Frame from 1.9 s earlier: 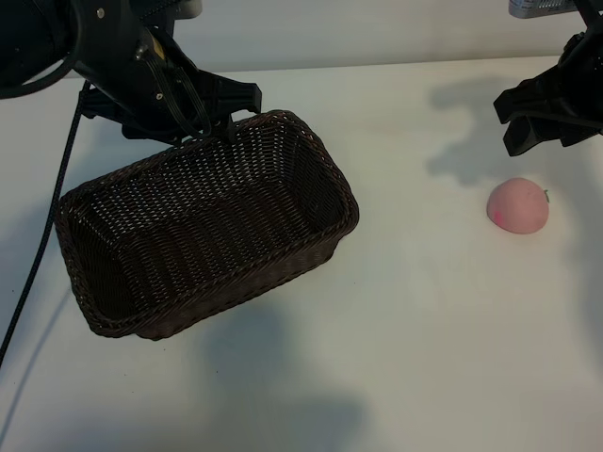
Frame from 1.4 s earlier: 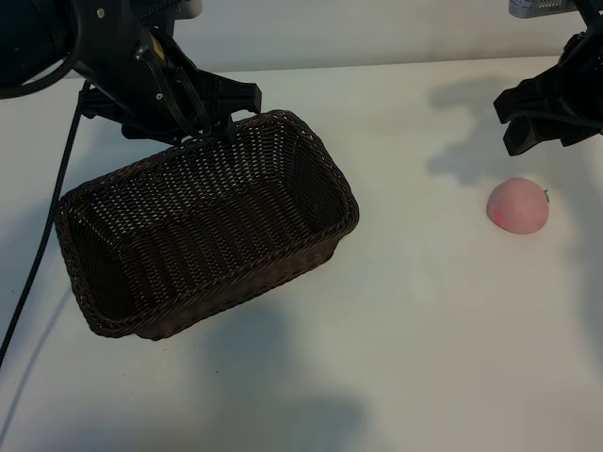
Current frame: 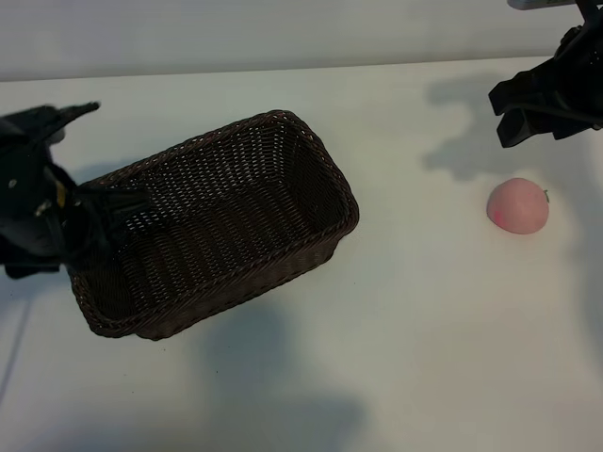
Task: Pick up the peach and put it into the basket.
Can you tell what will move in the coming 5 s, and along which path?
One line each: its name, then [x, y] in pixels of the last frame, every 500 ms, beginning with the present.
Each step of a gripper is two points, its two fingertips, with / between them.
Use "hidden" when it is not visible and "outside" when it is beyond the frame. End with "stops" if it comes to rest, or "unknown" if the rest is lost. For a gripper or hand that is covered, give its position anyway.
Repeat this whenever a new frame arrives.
dark brown wicker basket: [207, 224] [207, 224] [207, 224] [215, 220] [228, 215] [245, 199] [263, 175] [282, 148] [320, 154] [330, 165] [331, 164]
robot's left gripper: [56, 260]/[109, 243] [52, 283]/[99, 262] [89, 289]/[132, 267] [101, 284]/[125, 272] [109, 277]/[126, 270] [143, 257]/[154, 251] [148, 223]/[158, 216] [168, 167]/[179, 163] [224, 165]/[235, 163] [227, 173]/[238, 171] [210, 174]/[255, 162]

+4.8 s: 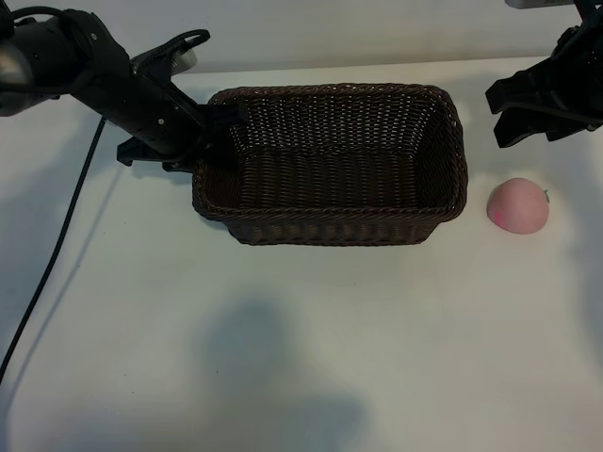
pink peach: [517, 205] [517, 205] [517, 205] [517, 205] [517, 205] [517, 205] [517, 205] [517, 205] [517, 205] [520, 205] [525, 188]
robot's left gripper: [224, 174]/[243, 169] [176, 148]/[225, 141] [9, 98]/[64, 95] outside outside outside outside outside outside stops
robot's right gripper: [500, 135]/[543, 130] [500, 135]/[543, 130] [500, 136]/[543, 131] [500, 136]/[543, 131] [500, 136]/[543, 131] [500, 136]/[543, 131] [504, 129]/[548, 122] [507, 165]/[548, 155] [503, 193]/[542, 183] [511, 201]/[521, 198] [532, 171]/[535, 170]

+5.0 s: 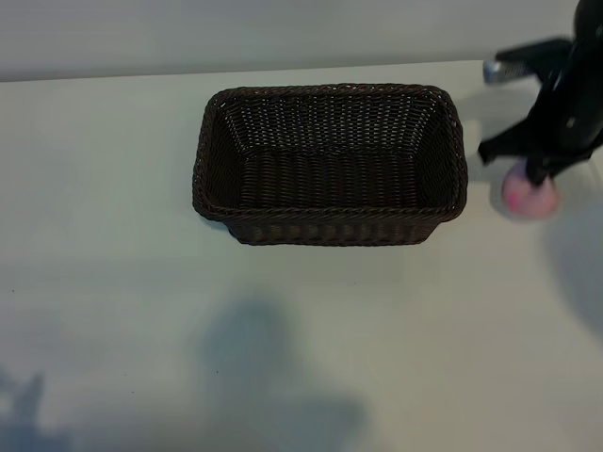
pink peach: [529, 189] [477, 173] [424, 157] [379, 149] [368, 175] [365, 183] stops
robot's right gripper: [528, 182]/[532, 181] [555, 81]/[559, 80] [443, 108]/[446, 107] [364, 132]/[368, 131] [353, 175]/[357, 173] [336, 162]/[375, 151] [400, 108]/[443, 95] outside outside outside outside

